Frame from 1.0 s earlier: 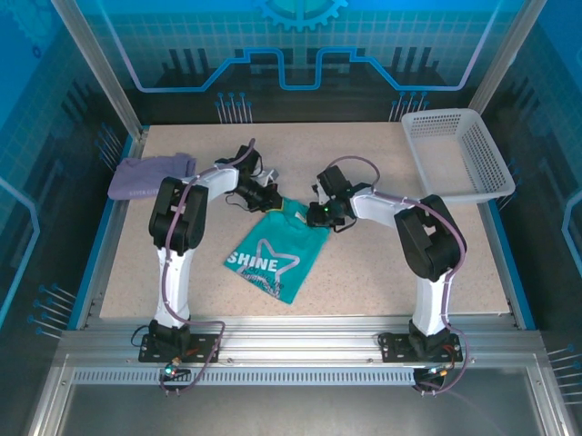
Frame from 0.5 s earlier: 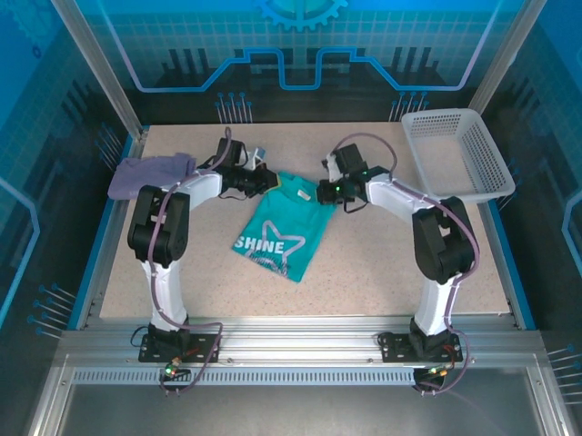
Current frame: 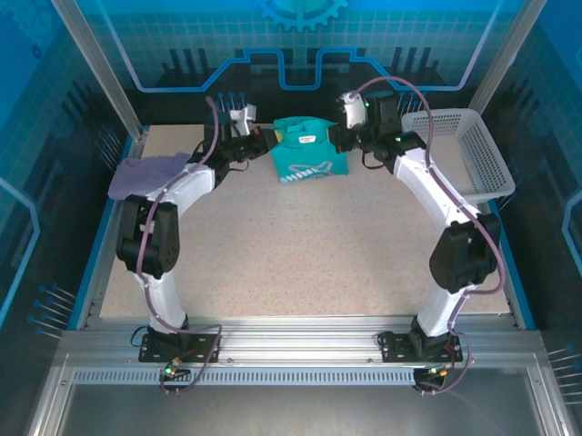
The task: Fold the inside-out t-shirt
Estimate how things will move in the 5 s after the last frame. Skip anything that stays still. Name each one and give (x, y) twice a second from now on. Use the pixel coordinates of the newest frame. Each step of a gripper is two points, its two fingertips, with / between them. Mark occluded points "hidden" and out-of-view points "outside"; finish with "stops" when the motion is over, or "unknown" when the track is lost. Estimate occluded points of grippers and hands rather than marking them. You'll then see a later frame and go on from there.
teal t-shirt: (307, 150) (307, 191) (310, 227) (312, 221) (313, 216) (311, 217) (311, 217) (307, 214) (254, 189) (204, 174) (174, 174)
robot's left gripper: (280, 138)/(280, 138) (284, 219)/(284, 219) (283, 218)/(283, 218) (281, 200)/(288, 197) (268, 207)/(287, 201) (277, 212)/(294, 207) (287, 214)/(297, 211) (301, 215)/(302, 214) (245, 179)/(247, 179) (178, 142)/(180, 142) (134, 161)/(141, 160)
robot's right gripper: (329, 132)/(331, 132) (331, 207)/(332, 206) (329, 211)/(330, 211) (328, 202)/(333, 200) (338, 204)/(352, 201) (340, 223)/(353, 223) (340, 224)/(349, 225) (342, 222)/(353, 222) (347, 194)/(362, 194) (341, 196)/(355, 196) (340, 197)/(355, 197)

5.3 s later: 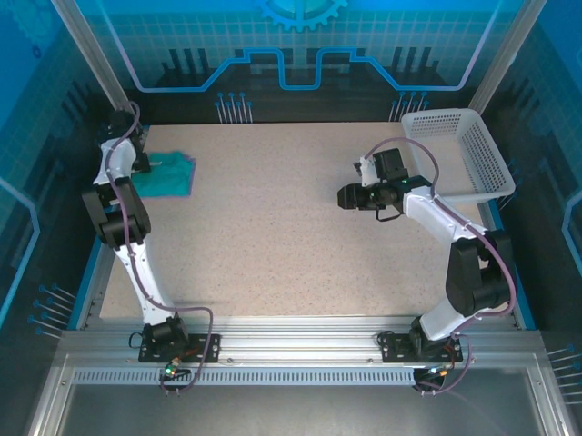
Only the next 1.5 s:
robot's left gripper: (109, 173)/(136, 170) (133, 182)/(165, 166) (174, 225)/(204, 217) (181, 208)/(211, 204)
robot's right gripper: (340, 200)/(354, 200) (365, 200)/(394, 197) (386, 215)/(418, 213) (380, 206)/(411, 204)

